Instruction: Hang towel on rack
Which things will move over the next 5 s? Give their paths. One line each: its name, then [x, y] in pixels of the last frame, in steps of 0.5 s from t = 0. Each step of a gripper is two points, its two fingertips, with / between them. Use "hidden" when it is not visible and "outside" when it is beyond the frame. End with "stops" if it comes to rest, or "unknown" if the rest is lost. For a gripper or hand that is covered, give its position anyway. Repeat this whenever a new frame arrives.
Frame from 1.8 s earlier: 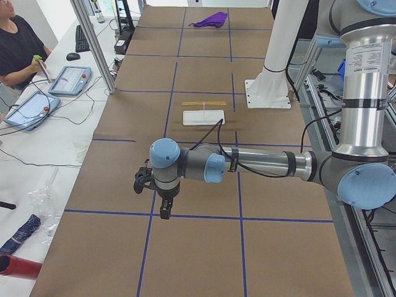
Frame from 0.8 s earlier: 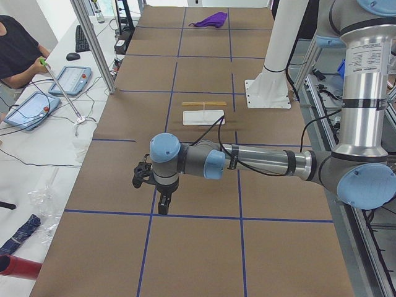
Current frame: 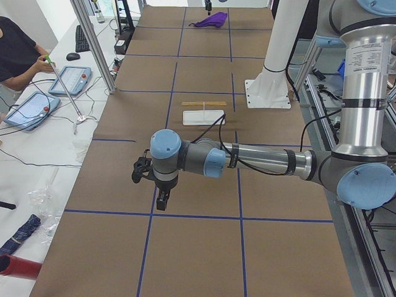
purple towel: [211, 20] [211, 20] [211, 20] [211, 20] [211, 20] [207, 20] [202, 19] [187, 15] [178, 22] [177, 38] [180, 52]
robot's left gripper: [163, 207]/[170, 186] [162, 205]/[169, 184] [161, 204]/[168, 183] [161, 204]/[168, 183] [161, 204]/[168, 183] [161, 204]/[168, 183] [160, 202]/[167, 182] [157, 200]/[165, 180] [144, 184]/[155, 166] [136, 146]/[145, 129] [149, 109]/[152, 92]
robot's right gripper: [209, 16]/[207, 11] [214, 22]/[211, 17] [214, 24]/[211, 19] [214, 24]/[211, 19] [213, 24]/[211, 21] [212, 23]/[211, 22] [206, 19]/[205, 18] [189, 9]/[189, 9] [171, 11]/[170, 11] [169, 30]/[169, 30] [183, 47]/[182, 47]

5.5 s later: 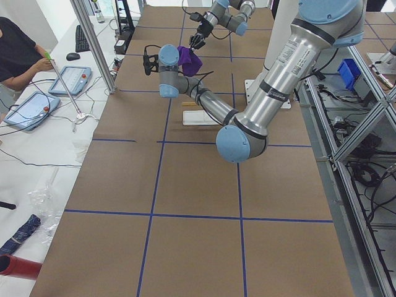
purple towel: [188, 61] [189, 60] [189, 59] [190, 58] [190, 59] [190, 62] [190, 72] [190, 76] [191, 67] [199, 69] [209, 76]
robot's left gripper: [165, 79]/[163, 62] [170, 71]/[167, 55] [175, 70]/[172, 54] [178, 69]/[175, 55] [177, 64]/[177, 63] [176, 63]/[176, 62] [176, 60]/[176, 60] [181, 54]/[181, 54] [182, 42]/[181, 42] [189, 42]/[189, 41] [201, 56]/[201, 55]
robot's right gripper: [189, 54]/[188, 53] [189, 54]/[189, 53] [189, 53]/[189, 53] [189, 53]/[189, 52] [189, 53]/[189, 52] [192, 53]/[189, 52] [201, 49]/[193, 45] [197, 34]/[192, 28] [190, 19]/[188, 13] [189, 16]/[188, 8] [192, 12]/[190, 4]

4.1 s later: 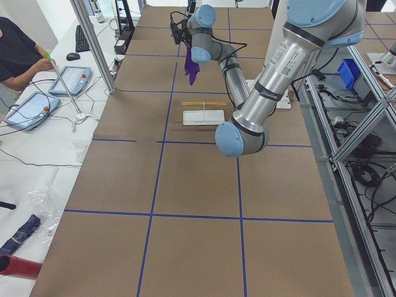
purple towel: [192, 65] [202, 71] [212, 77] [211, 86] [203, 96] [201, 105] [201, 108] stops
robot's left gripper: [183, 39]/[183, 39] [192, 45]/[192, 44] [205, 60]/[205, 60] [207, 73]/[207, 72] [196, 89]/[195, 89] [192, 105]/[191, 105] [190, 118]/[189, 118] [190, 124]/[186, 121] [188, 127]/[178, 118] [175, 125]/[170, 115] [156, 132]/[158, 120]
robot's right gripper: [189, 18]/[188, 12] [190, 14]/[189, 6] [192, 11]/[190, 3] [191, 7]/outside [191, 6]/outside [191, 5]/outside [191, 5]/outside [191, 5]/outside [190, 3]/outside [189, 2]/outside [187, 1]/outside

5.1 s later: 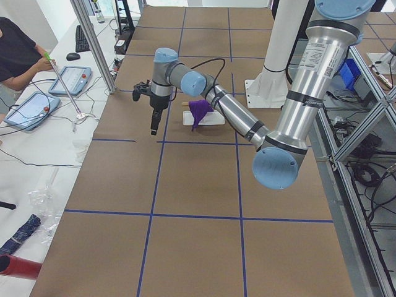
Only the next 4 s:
robot's left gripper: [154, 134]/[157, 123] [147, 158]/[154, 144] [149, 202]/[158, 183] [158, 229]/[166, 207] [160, 227]/[165, 204] [160, 222]/[165, 200] stops

